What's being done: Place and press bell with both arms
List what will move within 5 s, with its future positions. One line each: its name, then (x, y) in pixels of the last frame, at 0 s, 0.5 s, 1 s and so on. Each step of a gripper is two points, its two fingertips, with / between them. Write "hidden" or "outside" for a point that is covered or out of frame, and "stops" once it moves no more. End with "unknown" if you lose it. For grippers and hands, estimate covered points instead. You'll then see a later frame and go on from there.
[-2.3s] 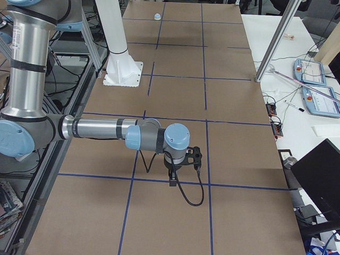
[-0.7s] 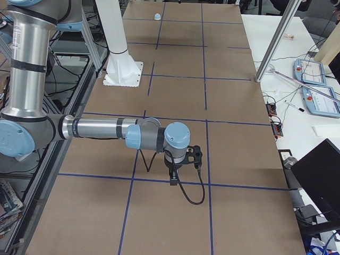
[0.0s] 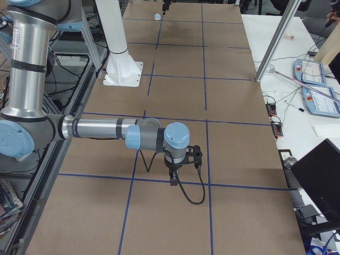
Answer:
small white bell: (157, 17) (157, 17) (157, 17) (158, 17) (163, 18) (169, 20) (175, 21) (181, 31) (188, 41) (194, 52) (197, 62)
robot's left gripper: (168, 12)/(165, 16) (163, 16)/(159, 19) (160, 16)/(156, 20) (160, 17)/(156, 20) (160, 18)/(157, 21) (166, 20)/(163, 22) (175, 23)/(173, 26) (185, 29)/(184, 31) (191, 38)/(190, 41) (195, 55)/(196, 59) (200, 68)/(201, 73)

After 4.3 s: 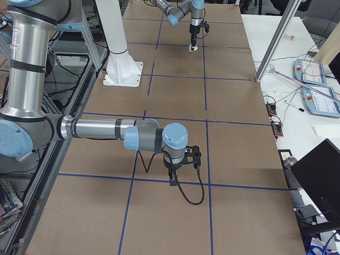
small white bell: (193, 48) (196, 58) (199, 68) (202, 75) (202, 75) (202, 76) (202, 76) hidden hidden hidden (202, 76)
robot's left gripper: (192, 48)/(193, 52) (198, 65)/(200, 70) (201, 72)/(202, 77) (200, 73)/(201, 79) (202, 70)/(204, 77) (205, 54)/(207, 61) (203, 33)/(202, 39) (203, 9)/(199, 14) outside outside outside
robot's right gripper: (172, 163)/(173, 182) (172, 163)/(172, 182) (171, 164)/(172, 182) (171, 164)/(172, 182) (172, 163)/(172, 182) (174, 160)/(175, 179) (176, 153)/(178, 171) (176, 152)/(178, 171) (179, 146)/(182, 164) (191, 113)/(195, 128) (193, 83)/(195, 94)

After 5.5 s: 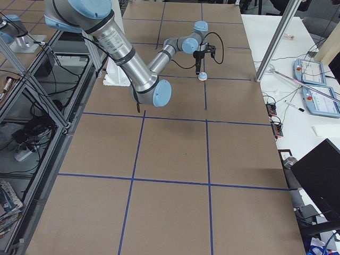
robot's right gripper: (198, 66)/(198, 75) (204, 66)/(204, 70) (204, 71)/(204, 71) (203, 71)/(203, 71) (203, 74)/(203, 74) (205, 69)/(205, 69) (212, 65)/(212, 70) (219, 80)/(222, 89) (217, 116)/(224, 129) (198, 158)/(204, 177) (183, 171)/(183, 192)

